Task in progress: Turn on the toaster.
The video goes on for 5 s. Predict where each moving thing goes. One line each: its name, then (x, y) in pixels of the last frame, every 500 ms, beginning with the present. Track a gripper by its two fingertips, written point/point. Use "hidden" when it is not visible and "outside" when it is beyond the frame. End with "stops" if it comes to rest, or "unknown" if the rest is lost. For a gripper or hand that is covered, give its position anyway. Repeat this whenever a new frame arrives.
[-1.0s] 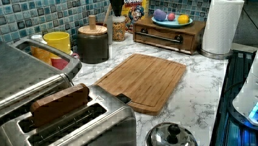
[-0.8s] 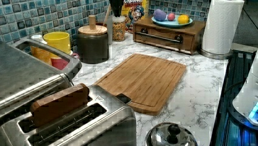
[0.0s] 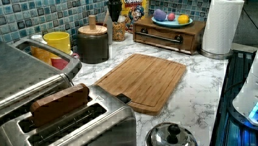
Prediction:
brown toy bread slice: (61, 109) (61, 109) (61, 109) (61, 109) (61, 109) (61, 109) (61, 109) (62, 118) (63, 122) (62, 123) (62, 125)
black robot gripper: (114, 21)/(116, 22) (114, 36)/(116, 37) (118, 54)/(119, 55) (126, 56)/(127, 57) (127, 64)/(129, 65) (124, 82)/(126, 83) (124, 90)/(126, 91) (125, 105)/(127, 106) (125, 111)/(127, 112) (124, 112)/(126, 113) (124, 114)/(126, 115)

